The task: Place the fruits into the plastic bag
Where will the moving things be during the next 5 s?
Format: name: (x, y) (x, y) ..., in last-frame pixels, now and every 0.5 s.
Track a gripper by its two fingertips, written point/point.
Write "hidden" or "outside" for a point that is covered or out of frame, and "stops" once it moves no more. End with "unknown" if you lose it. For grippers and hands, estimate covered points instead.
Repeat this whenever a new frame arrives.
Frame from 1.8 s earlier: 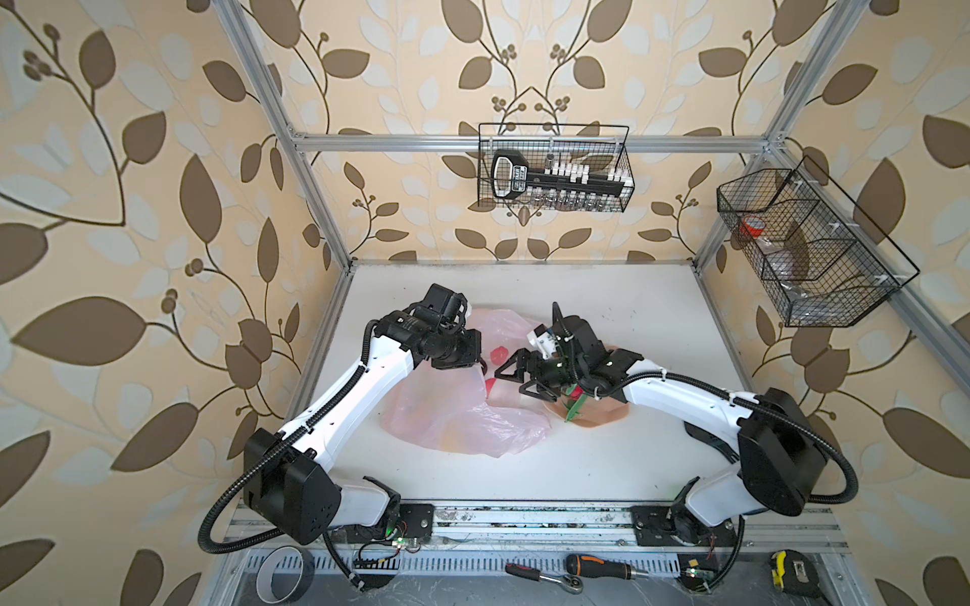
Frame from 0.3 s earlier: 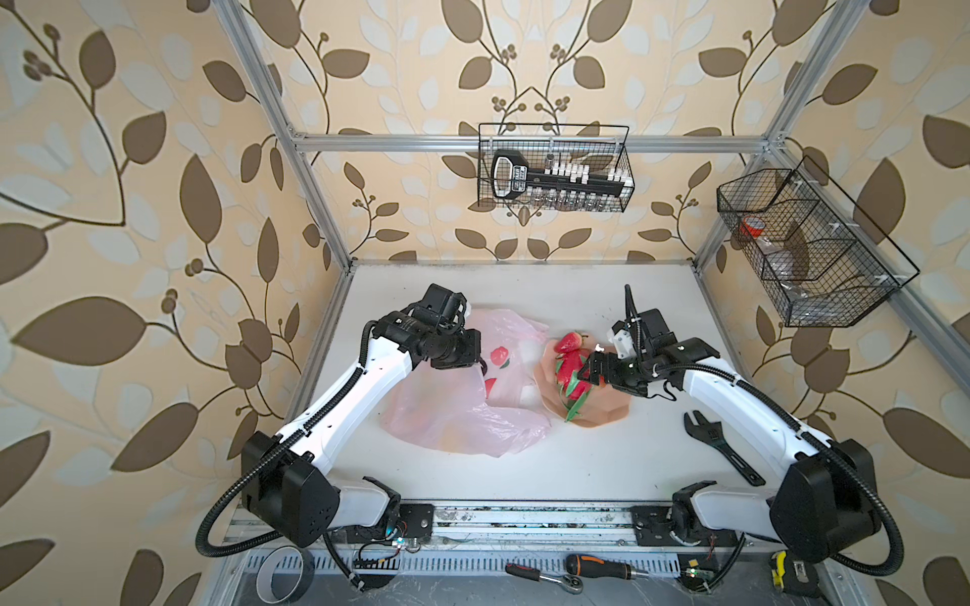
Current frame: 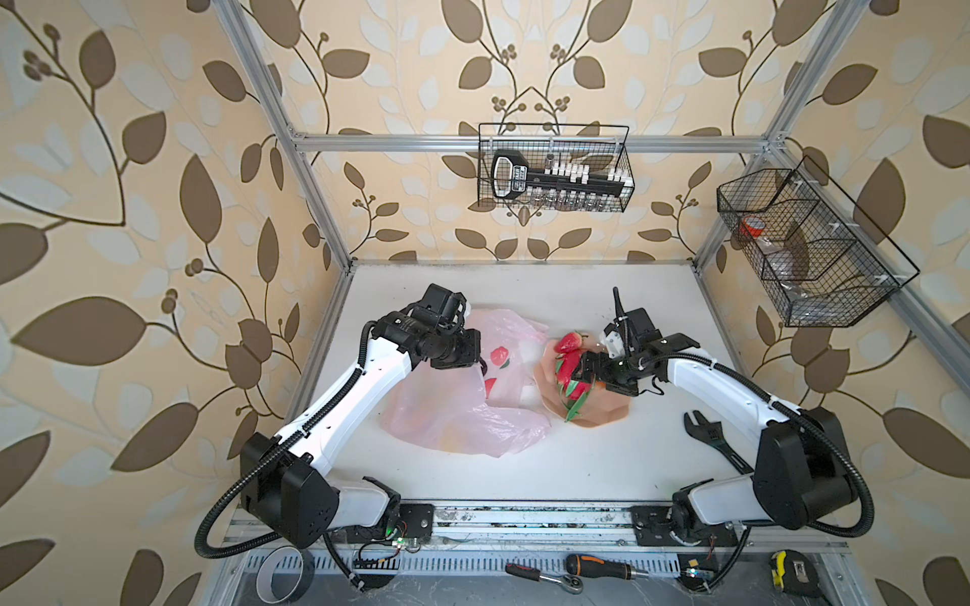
red and green dragon fruit: (573, 382) (574, 382) (574, 383) (576, 383) (584, 376) (584, 371) (566, 375) (544, 382) (521, 389) hidden hidden
large red strawberry: (568, 342) (568, 342) (568, 341) (568, 341) (568, 374) (573, 387) hidden hidden hidden hidden hidden
robot's right gripper: (572, 377)/(605, 387) (563, 372)/(597, 379) (558, 373)/(593, 377) (559, 372)/(591, 375) (570, 358)/(601, 365) (575, 357)/(602, 370) (554, 345)/(578, 363) (528, 359)/(554, 376) (513, 381)/(539, 398) (494, 380)/(516, 398) (464, 378)/(484, 397)

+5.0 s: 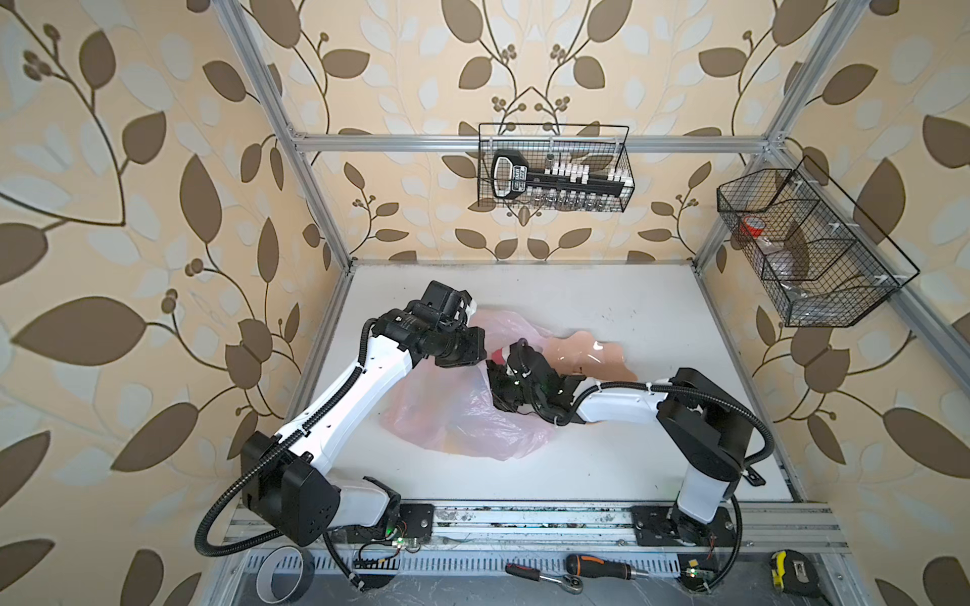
pink plastic bag: (465, 386) (461, 388) (456, 391) (450, 397) stops
robot's left gripper: (485, 355)/(486, 355) (483, 352)/(484, 352) (479, 353)/(480, 353) (466, 362)/(467, 362) (467, 365)/(468, 364) stops
robot's right gripper: (464, 378)/(484, 397) (437, 381)/(457, 399) (430, 388)/(453, 406) (427, 391)/(451, 409) (431, 397)/(456, 414) (454, 388)/(479, 406) (475, 378)/(502, 394) (501, 366)/(532, 375) (569, 364)/(602, 370) (572, 379)/(600, 383) (569, 389)/(593, 391)

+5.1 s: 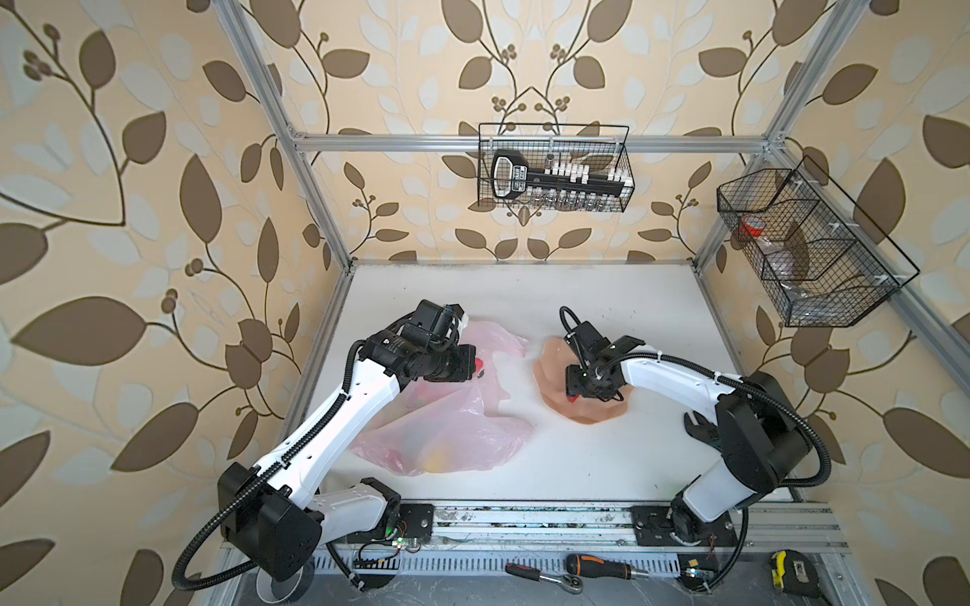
large red strawberry: (574, 388) (574, 388) (574, 387) (567, 370) (557, 366) (519, 375) hidden hidden hidden hidden hidden
robot's right gripper: (568, 390)/(592, 392) (566, 386)/(586, 388) (568, 384)/(583, 385) (563, 361)/(576, 364) (554, 361)/(564, 366) (520, 369)/(528, 375) (457, 382)/(464, 388) (442, 402)/(449, 408) (421, 432)/(436, 438) (426, 437)/(447, 443) (446, 424)/(468, 432)

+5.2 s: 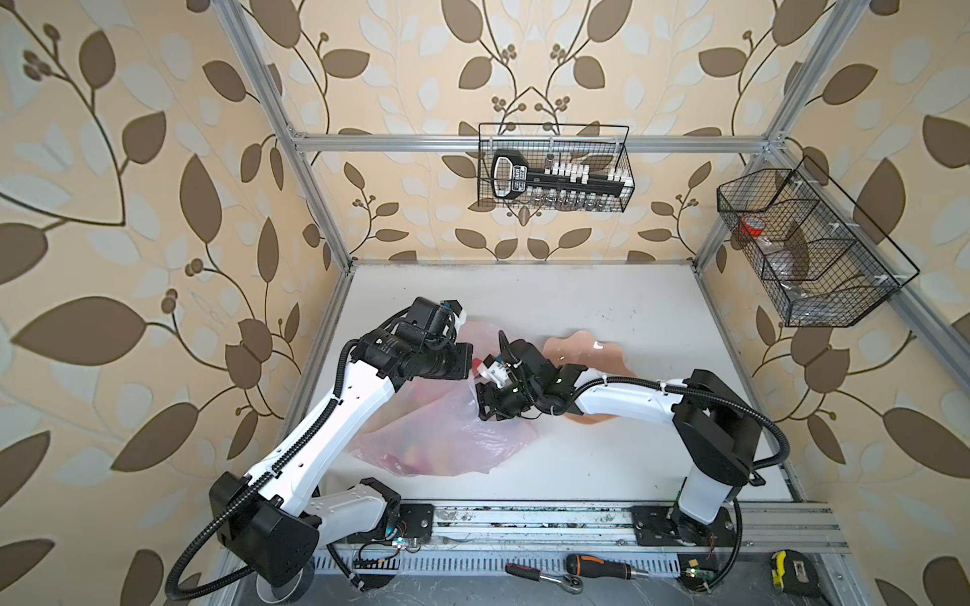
small red strawberry: hidden hidden (594, 383) (594, 383) hidden hidden hidden hidden (582, 365) (558, 369) (520, 377)
robot's right gripper: (457, 416)/(479, 425) (496, 383)/(520, 393) (579, 371)/(609, 378) (594, 379)/(620, 380) (587, 385)/(610, 383) (585, 385)/(604, 383) (586, 385)/(600, 384) (585, 365)/(598, 366) (576, 369)/(586, 374) (554, 367)/(560, 374) (509, 374)/(515, 383)

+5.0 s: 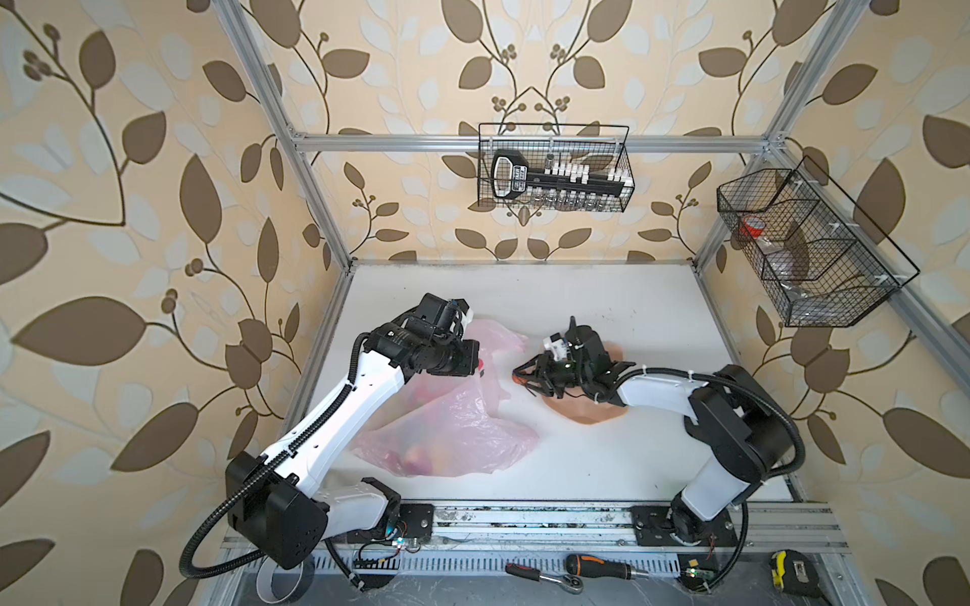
robot's left gripper: (476, 363)/(477, 363) (476, 363)/(477, 363) (475, 362)/(476, 362) (473, 363)/(474, 363) (472, 365)/(473, 365) (471, 367)/(472, 367) (472, 368)/(473, 368) (472, 369)/(473, 369) (472, 369)/(473, 369) (460, 350)/(489, 350) (475, 321)/(507, 332)
robot's right gripper: (514, 373)/(520, 382) (435, 407)/(442, 415) (429, 426)/(446, 440) (436, 426)/(458, 439) (463, 406)/(484, 420) (504, 378)/(529, 384) (526, 434)/(547, 418) (525, 453)/(543, 428) (521, 445)/(533, 427) (524, 439)/(525, 438) (528, 438)/(529, 437)

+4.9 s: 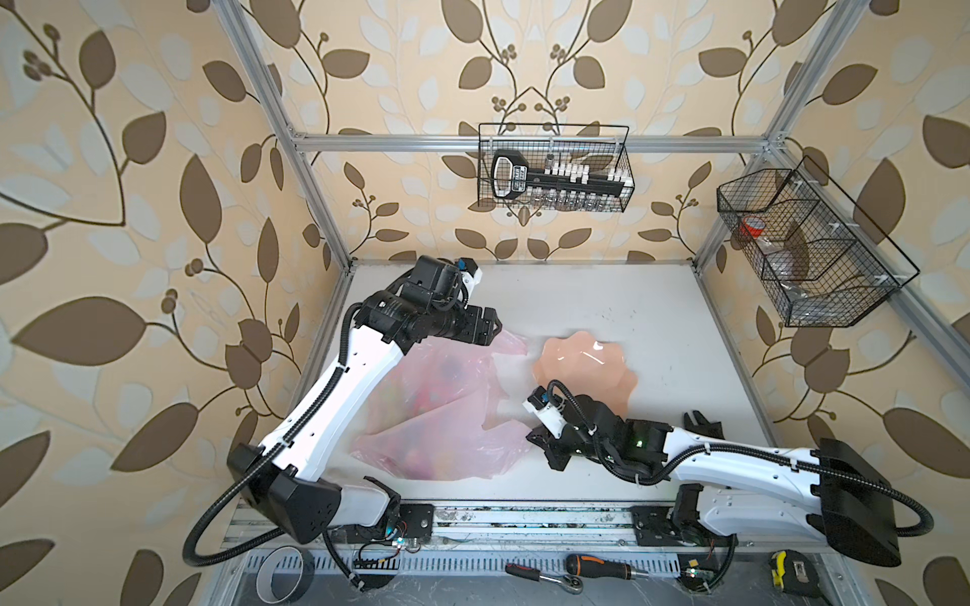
pink plastic bag: (441, 405) (441, 405) (441, 405) (441, 405) (444, 403) (447, 399) (463, 385) (482, 370) (501, 361) (511, 360) (516, 362)
robot's left gripper: (466, 322)/(500, 328) (497, 322)/(521, 347) (509, 326)/(524, 353) (507, 330)/(518, 355) (509, 343)/(510, 345) (508, 328)/(508, 329) (509, 290)/(510, 291) (513, 255)/(513, 256) (515, 244)/(516, 245) (499, 249)/(518, 266) (487, 238)/(525, 263)
robot's right gripper: (527, 437)/(527, 436) (530, 437)/(531, 436) (534, 439)/(535, 438) (536, 440)/(537, 439) (539, 434)/(540, 433) (535, 421)/(535, 420) (529, 386)/(530, 385) (535, 358)/(535, 357) (561, 334)/(562, 333) (562, 351)/(563, 350) (560, 359)/(577, 345)

